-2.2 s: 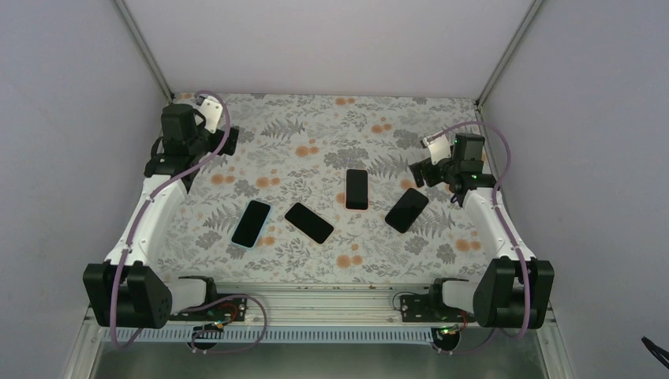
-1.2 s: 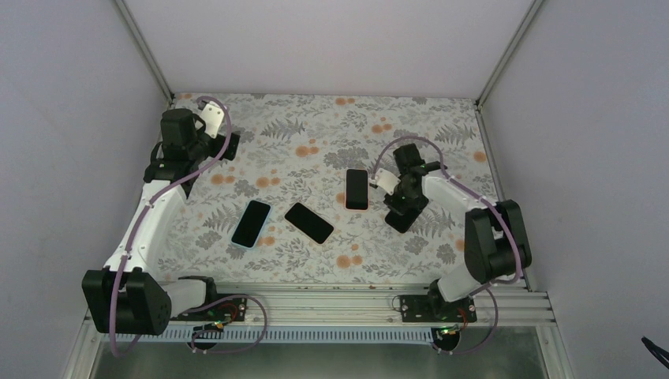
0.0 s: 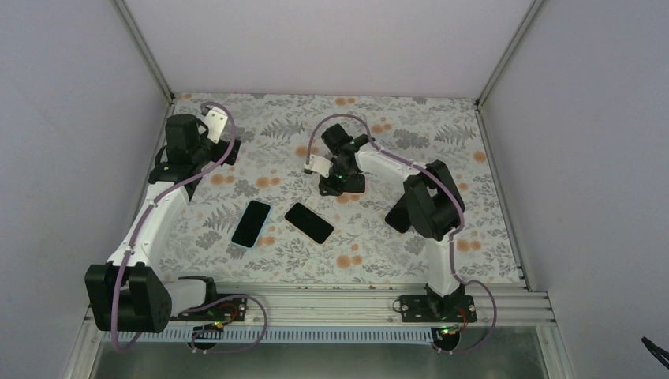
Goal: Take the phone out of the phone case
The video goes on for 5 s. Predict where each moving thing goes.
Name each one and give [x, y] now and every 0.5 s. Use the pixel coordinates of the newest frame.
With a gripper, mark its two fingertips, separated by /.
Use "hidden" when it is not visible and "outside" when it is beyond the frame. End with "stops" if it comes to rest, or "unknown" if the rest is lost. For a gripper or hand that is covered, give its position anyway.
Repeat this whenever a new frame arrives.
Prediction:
black phone: [343, 183] [342, 182] [342, 182] [342, 182] [341, 183] [341, 183] [336, 182] [322, 173] [310, 163] [306, 163] [303, 163]
pink phone case: [343, 183] [342, 182] [342, 182] [342, 182] [341, 183] [341, 183] [336, 182] [322, 173] [310, 163] [306, 163] [303, 163]
robot's left gripper: [205, 124]/[238, 139] [208, 126]/[241, 143] [210, 128]/[242, 146] [212, 129]/[243, 147] [213, 129]/[244, 148] [218, 134]/[247, 152] [251, 127]/[271, 149] [285, 159]/[297, 168] [294, 162]/[303, 170] [297, 166]/[298, 167] [291, 157]/[292, 159]
robot's right gripper: [323, 193]/[326, 185] [349, 194]/[352, 165] [351, 191]/[351, 165] [353, 192]/[354, 170] [355, 200]/[357, 176] [354, 198]/[357, 176] [351, 198]/[354, 176] [335, 187]/[339, 163] [320, 177]/[324, 152] [318, 178]/[322, 153] [334, 183]/[338, 155]

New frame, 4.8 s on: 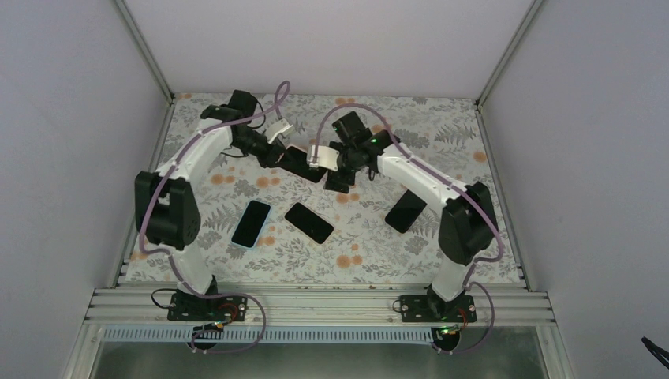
black phone: [302, 163] [304, 162] [304, 167] [309, 165] [313, 163] [321, 195] [322, 190] [324, 189] stops
pink phone case: [302, 163] [304, 162] [304, 167] [309, 165] [313, 163] [321, 195] [322, 190] [324, 189] stops
robot's left gripper: [294, 162]/[295, 163] [292, 160]/[293, 163] [296, 166]/[297, 169] [301, 166]/[302, 169] [306, 166]/[306, 169] [310, 190]/[310, 194] [312, 187]/[312, 190] [314, 185]/[314, 188] [314, 185]/[315, 188] stops
robot's right gripper: [326, 188]/[330, 159] [335, 180]/[340, 154] [333, 177]/[336, 155] [337, 172]/[341, 153] [341, 171]/[346, 152] [354, 154]/[361, 136] [356, 194]/[358, 172] [355, 203]/[355, 182] [353, 198]/[353, 178] [351, 191]/[353, 172] [349, 185]/[352, 167]

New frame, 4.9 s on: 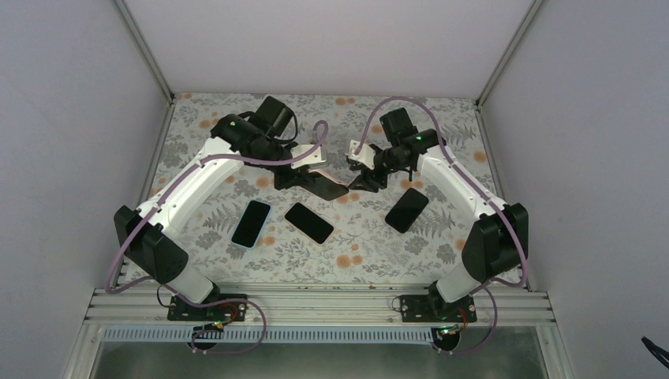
black phone: [322, 183] [318, 187] [313, 188] [313, 185] [323, 154] [330, 74] [335, 75] [336, 73] [335, 71] [334, 67] [335, 64]
pink phone case: [322, 183] [318, 187] [313, 188] [313, 185] [323, 154] [331, 74] [336, 75] [337, 73] [336, 71] [336, 67] [336, 64]
robot's left gripper: [314, 182]/[314, 185] [312, 183]/[312, 186] [302, 183]/[302, 186] [303, 173]/[303, 181] [283, 108]/[292, 155] [291, 97]/[311, 132] [306, 82]/[330, 116] [317, 87]/[339, 119] [319, 82]/[342, 112] [311, 75]/[338, 101] [309, 74]/[338, 95]
robot's right gripper: [350, 186]/[353, 168] [337, 191]/[338, 173] [322, 193]/[318, 179] [322, 192]/[322, 190] [335, 169]/[335, 167] [338, 93]/[340, 92] [341, 91]/[343, 90] [341, 87]/[343, 87] stops

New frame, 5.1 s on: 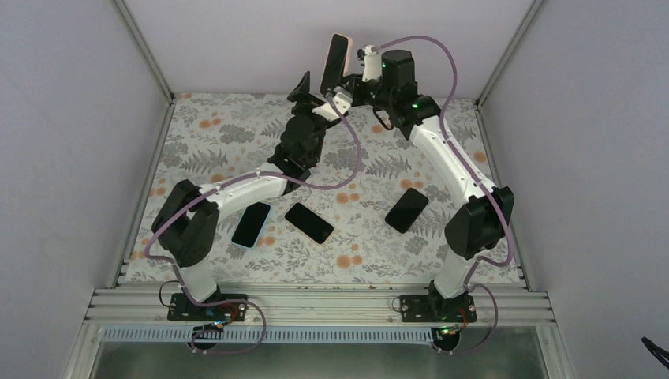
black phone: [336, 64] [339, 64] [344, 68] [345, 72] [322, 93] [279, 131] [235, 149] [235, 163] [241, 166] stops
pink phone case: [337, 64] [340, 64] [346, 68] [350, 72] [360, 85] [376, 109] [366, 152] [366, 152] [368, 153] stops
robot's left gripper: [307, 73]/[336, 90] [309, 76]/[332, 85] [326, 82]/[336, 87] [337, 87]/[339, 88] [319, 99]/[321, 101] [288, 127]/[289, 129] [234, 150]/[235, 151] [233, 167]/[234, 172] [238, 174]/[240, 186] [258, 149]/[267, 180] [330, 153]/[336, 187]
robot's right gripper: [337, 83]/[339, 83] [338, 83]/[340, 83] [342, 86]/[344, 85] [346, 87]/[348, 87] [367, 99]/[369, 99] [385, 117]/[387, 116] [373, 157]/[374, 157] [372, 162]/[374, 162] [373, 164]/[379, 164] [387, 168]/[408, 163] [422, 202]/[423, 201]

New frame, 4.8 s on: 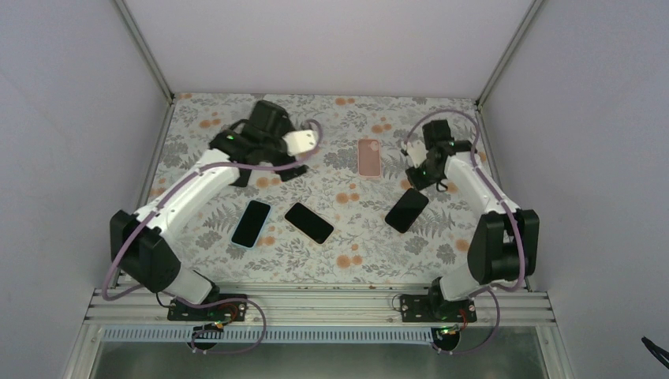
robot's left gripper: [296, 135]/[307, 168] [356, 178]/[358, 208] [373, 179]/[375, 207] [379, 183]/[381, 212] [393, 199]/[393, 228] [398, 192]/[400, 221] [374, 206]/[371, 238] [340, 175]/[344, 206] [335, 175]/[340, 205] [337, 173]/[342, 202] [350, 175]/[355, 201]
robot's right gripper: [416, 181]/[417, 181] [432, 213]/[433, 212] [433, 213]/[434, 213] [427, 203]/[428, 203] [419, 194]/[420, 193] [403, 192]/[403, 192] [413, 182]/[433, 171] [408, 221]/[425, 198] [406, 222]/[421, 200] stops

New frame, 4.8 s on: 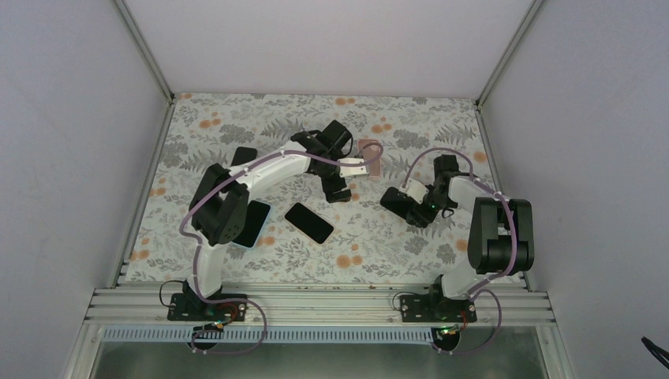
phone in black case: [403, 206] [394, 198] [385, 191] [376, 194] [362, 199] [349, 195] stops
robot's left gripper: [342, 172]/[347, 201] [363, 174]/[370, 196] [365, 177]/[372, 191] [365, 181]/[367, 184] [359, 187]/[359, 188] [338, 183]/[338, 186] stops
robot's right gripper: [409, 221]/[420, 204] [401, 210]/[413, 189] [385, 206]/[397, 184] [377, 202]/[388, 179] [375, 205]/[389, 176] [379, 204]/[390, 177] [375, 202]/[385, 179] [375, 206]/[383, 185] [374, 198]/[383, 178] [377, 201]/[385, 181] [375, 211]/[381, 190]

